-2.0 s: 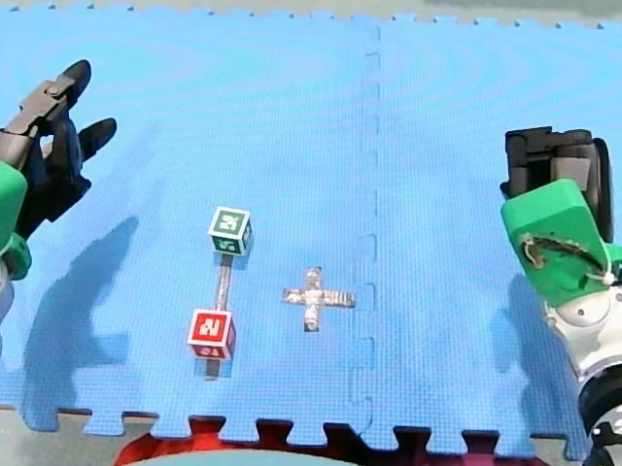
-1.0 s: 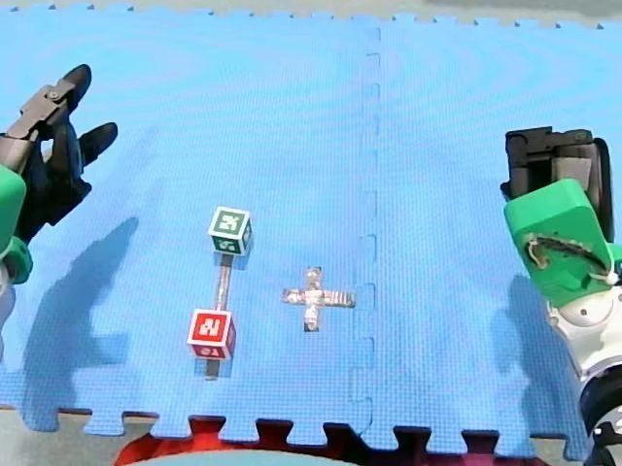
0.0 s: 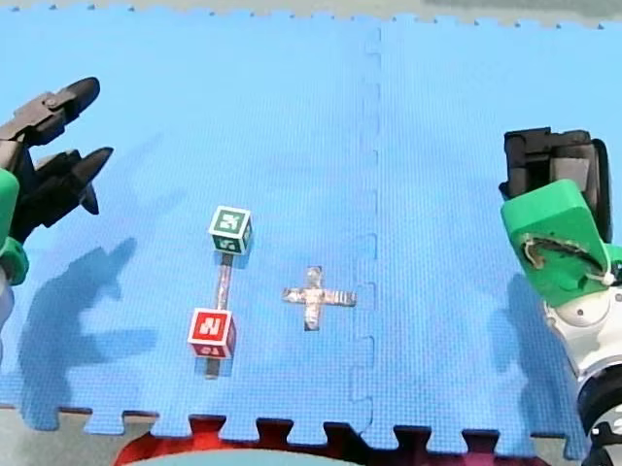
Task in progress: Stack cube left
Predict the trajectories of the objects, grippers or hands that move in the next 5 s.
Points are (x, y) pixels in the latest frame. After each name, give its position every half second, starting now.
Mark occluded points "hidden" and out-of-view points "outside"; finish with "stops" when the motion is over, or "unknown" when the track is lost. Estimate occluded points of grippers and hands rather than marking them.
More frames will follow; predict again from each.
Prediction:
robot's left hand: (99, 175) (111, 183) (92, 196) (98, 222) (111, 228) (122, 269) (138, 270) (145, 276) (144, 306) (141, 316) (139, 341)
robot's right hand: (489, 173) (487, 172) (484, 172) (483, 171) (484, 172) (486, 172) (489, 172) (493, 170) (496, 166) stops

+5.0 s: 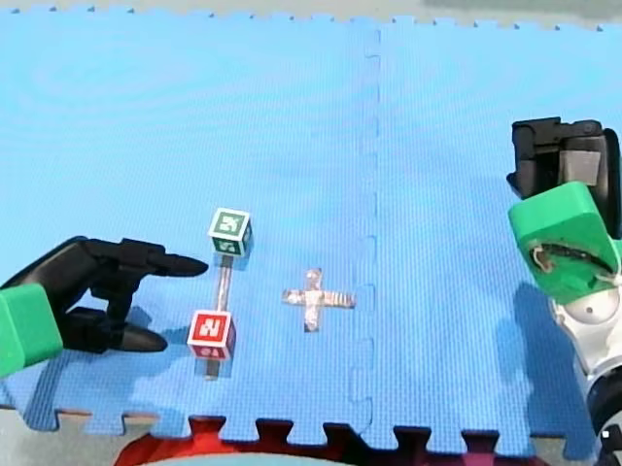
red cube: (212, 335) (212, 335) (212, 335) (212, 335) (212, 335) (213, 338) (218, 356) stops
robot's left hand: (139, 341) (146, 367) (164, 369) (173, 364) (166, 366) (153, 367) (166, 355) (161, 354) (161, 369) (158, 373) (182, 387)

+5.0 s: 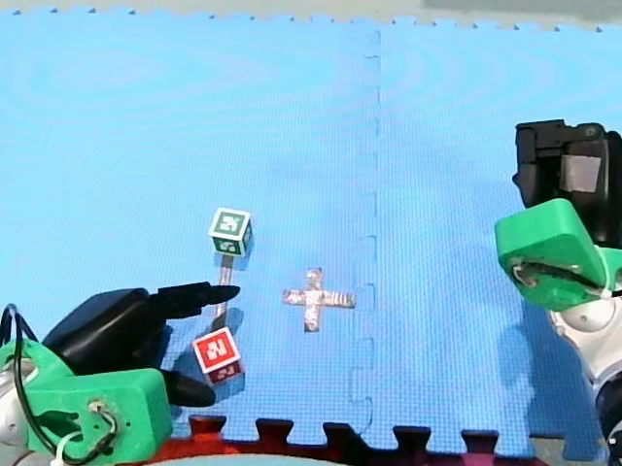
red cube: (218, 357) (213, 357) (211, 353) (215, 351) (231, 323) (264, 277) (269, 269) (280, 254) (286, 242) (292, 249) (297, 255)
robot's left hand: (182, 387) (193, 393) (195, 373) (197, 370) (212, 342) (242, 298) (248, 289) (269, 278) (269, 259) (273, 261) (278, 269)
robot's right hand: (502, 164) (502, 164) (503, 162) (505, 157) (505, 159) (495, 165) (488, 168) (482, 169) (478, 163) (471, 161) (469, 160)

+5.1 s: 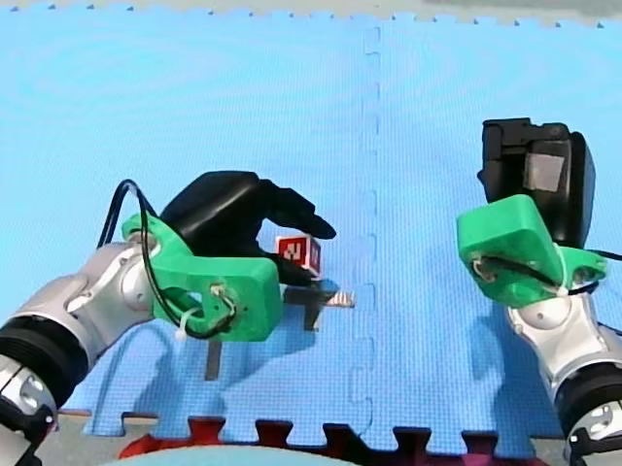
red cube: (297, 256) (299, 265) (301, 274) (301, 280) (301, 284) (306, 288) (314, 290) stops
robot's left hand: (280, 270) (282, 281) (279, 286) (282, 291) (282, 296) (280, 298) (281, 309) (279, 315) (273, 311) (255, 276) (254, 249)
robot's right hand: (468, 160) (467, 159) (463, 157) (461, 156) (454, 155) (446, 155) (444, 154) (444, 156) (443, 156) (445, 159) (442, 163)

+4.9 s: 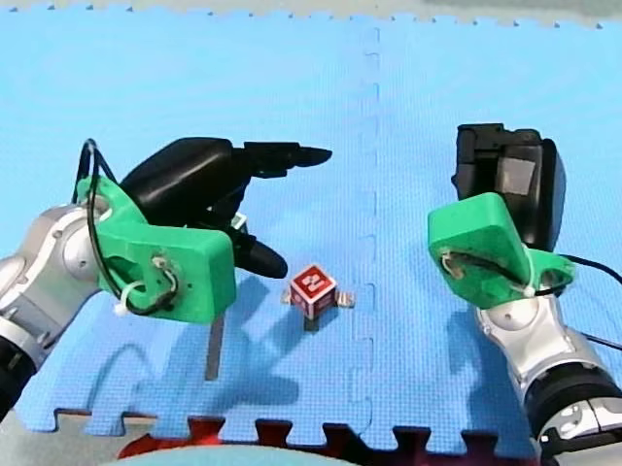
robot's left hand: (257, 255) (182, 221) (170, 221) (177, 235) (175, 236) (163, 231) (162, 229) (179, 248) (182, 247) (192, 248) (172, 256)
robot's right hand: (442, 162) (451, 163) (457, 167) (460, 172) (470, 172) (472, 173) (474, 171) (474, 167) (472, 161) (471, 165) (472, 170)

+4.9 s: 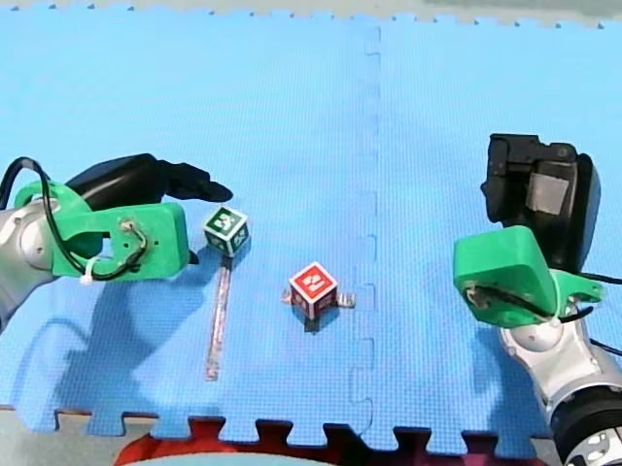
robot's left hand: (176, 254) (166, 261) (167, 260) (176, 258) (201, 249) (200, 250) (185, 251) (182, 250) (182, 254) (185, 259) (185, 262)
robot's right hand: (471, 170) (473, 170) (472, 174) (471, 177) (470, 177) (471, 179) (473, 181) (474, 184) stops

